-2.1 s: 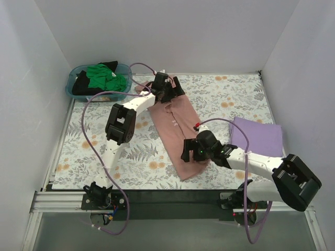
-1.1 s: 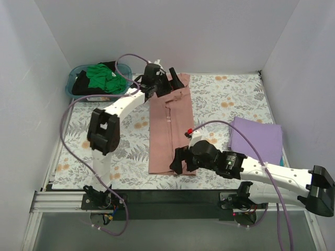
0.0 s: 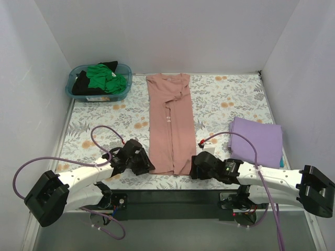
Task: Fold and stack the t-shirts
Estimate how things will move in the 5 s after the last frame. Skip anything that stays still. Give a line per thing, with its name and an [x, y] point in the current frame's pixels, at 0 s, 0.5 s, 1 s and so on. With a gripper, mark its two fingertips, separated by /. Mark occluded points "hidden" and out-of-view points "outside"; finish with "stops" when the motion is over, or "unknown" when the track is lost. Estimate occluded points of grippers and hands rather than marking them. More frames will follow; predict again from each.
pink t-shirt: [171, 124] [171, 124] [171, 122] [170, 111] [170, 106] [170, 106] [170, 106] [170, 106] [170, 111] [169, 121] [167, 141]
robot's left gripper: [149, 171]/[154, 168] [149, 171]/[150, 171] [154, 159]/[155, 158] [154, 127]/[154, 126] [152, 111]/[153, 111] [148, 111]/[159, 103] [143, 126]/[156, 117] [148, 137]/[155, 131] [153, 135]/[154, 134] [151, 164]/[152, 164] [147, 174]/[147, 174]
robot's right gripper: [190, 174]/[200, 172] [194, 175]/[194, 175] [191, 161]/[191, 161] [190, 124]/[190, 124] [188, 107]/[188, 107] [185, 104]/[192, 103] [186, 119]/[200, 117] [187, 133]/[197, 136] [191, 133]/[192, 134] [193, 159]/[193, 159] [191, 177]/[191, 177]

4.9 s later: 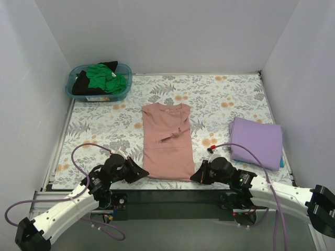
pink t-shirt: [167, 142] [167, 136] [168, 126] [168, 120] [168, 118] [168, 118] [168, 118] [171, 120] [186, 132] [204, 138] [219, 134]
robot's left gripper: [147, 174]/[148, 173] [147, 158]/[148, 158] [148, 130]/[148, 130] [143, 108]/[144, 107] [138, 109]/[150, 100] [134, 116]/[147, 106] [126, 141]/[138, 130] [124, 149]/[137, 136] stops
robot's right gripper: [191, 177]/[191, 177] [185, 158]/[185, 158] [193, 124]/[193, 124] [190, 104]/[190, 104] [180, 97]/[192, 99] [181, 105]/[195, 104] [181, 117]/[194, 116] [180, 118]/[183, 117] [204, 135]/[204, 135] [223, 137]/[223, 137] [234, 127]/[234, 127]

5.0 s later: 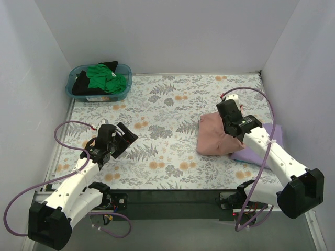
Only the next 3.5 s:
pink t-shirt: [220, 134] [232, 133] [238, 128] [245, 132] [248, 135] [251, 138] [251, 138] [254, 140]
robot's left gripper: [124, 149]/[137, 136] [124, 147]/[136, 135] [124, 148]/[136, 136] [124, 148]/[136, 136] [124, 148]/[137, 136] [123, 148]/[136, 136] [123, 144]/[136, 131] [119, 140]/[132, 126]
robot's right gripper: [234, 127]/[234, 127] [243, 124]/[243, 124] [249, 117]/[249, 117] [263, 124]/[263, 124] [271, 133]/[271, 133] [266, 132]/[286, 136] [230, 123]/[248, 125] [205, 141]/[221, 139]

